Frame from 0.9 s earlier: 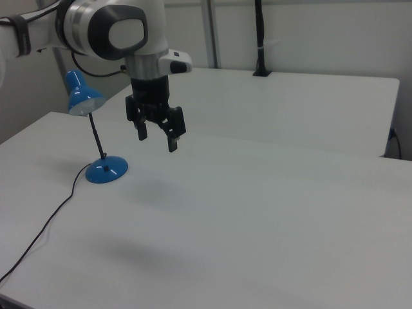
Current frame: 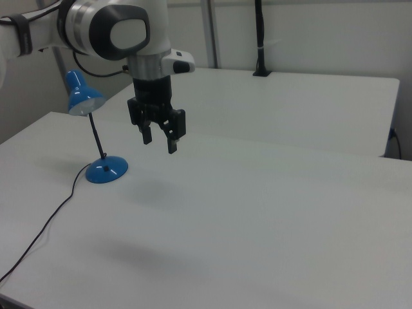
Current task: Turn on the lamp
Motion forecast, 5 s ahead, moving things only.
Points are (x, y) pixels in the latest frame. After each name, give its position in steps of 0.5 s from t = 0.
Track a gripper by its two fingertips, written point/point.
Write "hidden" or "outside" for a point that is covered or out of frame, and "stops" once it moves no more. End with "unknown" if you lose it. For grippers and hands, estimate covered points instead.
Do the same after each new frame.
gripper: (173, 152)/(150, 143) (152, 145)/(150, 144) (134, 144)/(133, 144) (117, 153)/(117, 153) (113, 163)/(112, 163) (109, 167)/(109, 167) (108, 168)/(108, 168) (107, 167)/(106, 167) stops

